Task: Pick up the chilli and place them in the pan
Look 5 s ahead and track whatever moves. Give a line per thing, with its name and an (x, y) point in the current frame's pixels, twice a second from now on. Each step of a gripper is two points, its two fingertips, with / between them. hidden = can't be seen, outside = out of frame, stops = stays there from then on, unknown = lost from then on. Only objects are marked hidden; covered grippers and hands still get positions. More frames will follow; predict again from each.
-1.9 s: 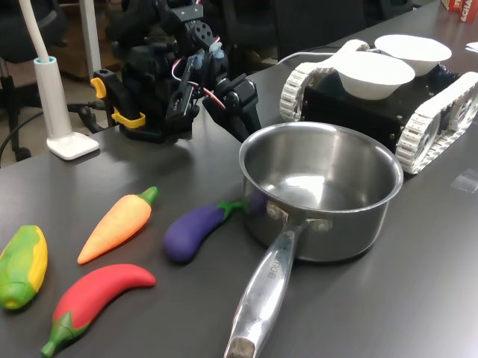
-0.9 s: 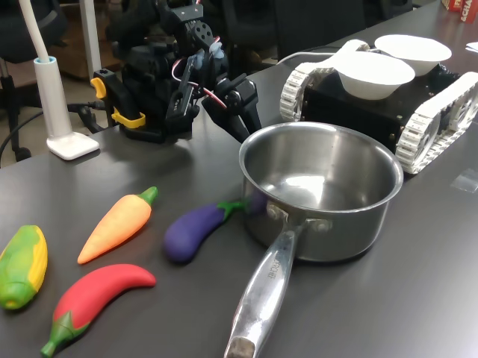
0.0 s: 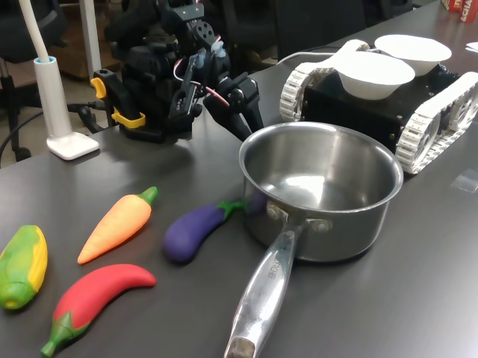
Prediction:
black robot gripper: (257, 148)/(264, 142) (250, 139)/(255, 133) (240, 134)/(244, 129) (229, 129)/(232, 124) (214, 128)/(217, 125) (196, 130)/(199, 128) (182, 126)/(185, 124) (169, 126)/(173, 125) (157, 130)/(161, 128) (144, 138)/(155, 131) (131, 152)/(153, 139)

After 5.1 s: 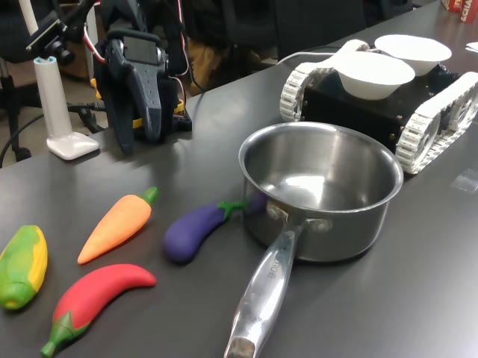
red toy chilli pepper: (95, 300) (95, 300) (95, 300) (95, 300) (95, 300) (95, 300) (95, 300) (95, 300) (94, 296) (92, 292) (83, 274)
black robot gripper: (128, 154)/(153, 141) (113, 182)/(143, 172) (92, 202)/(126, 195) (85, 233)/(121, 236) (84, 264)/(125, 271) (84, 278)/(126, 290) (83, 288)/(121, 304) (77, 293)/(108, 310) (78, 289)/(98, 306) (79, 285)/(93, 302) (75, 269)/(83, 284)

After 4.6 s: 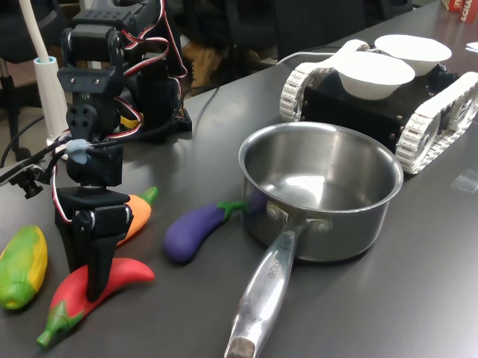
red toy chilli pepper: (91, 292) (81, 270) (69, 241) (60, 184) (83, 132) (133, 94) (184, 56) (235, 22) (277, 21) (302, 45) (312, 74)
black robot gripper: (79, 284)/(92, 301) (73, 265)/(81, 279) (66, 238)/(69, 251) (61, 184)/(60, 194) (83, 132)/(83, 140) (131, 95)/(135, 100) (179, 57)/(186, 60) (226, 24)/(238, 24) (263, 27)/(279, 24) (283, 57)/(304, 53) (293, 85)/(314, 83)

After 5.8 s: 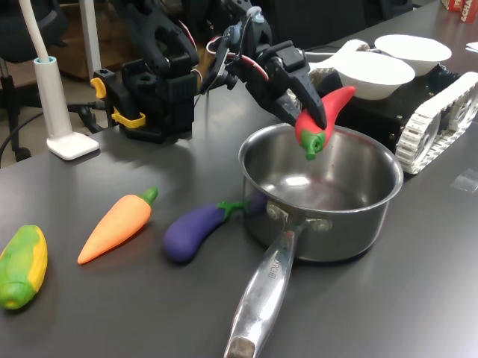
red toy chilli pepper: (321, 121) (318, 132) (328, 148) (326, 205) (326, 209) stops
black robot gripper: (303, 129)/(324, 128) (300, 140)/(321, 140) (308, 150)/(334, 133) (310, 135)/(339, 85) (298, 109)/(316, 79) (285, 82)/(290, 77) (273, 103)/(278, 99) (262, 126)/(267, 122) (253, 143)/(259, 139) (250, 151)/(256, 148) (250, 152)/(256, 148)

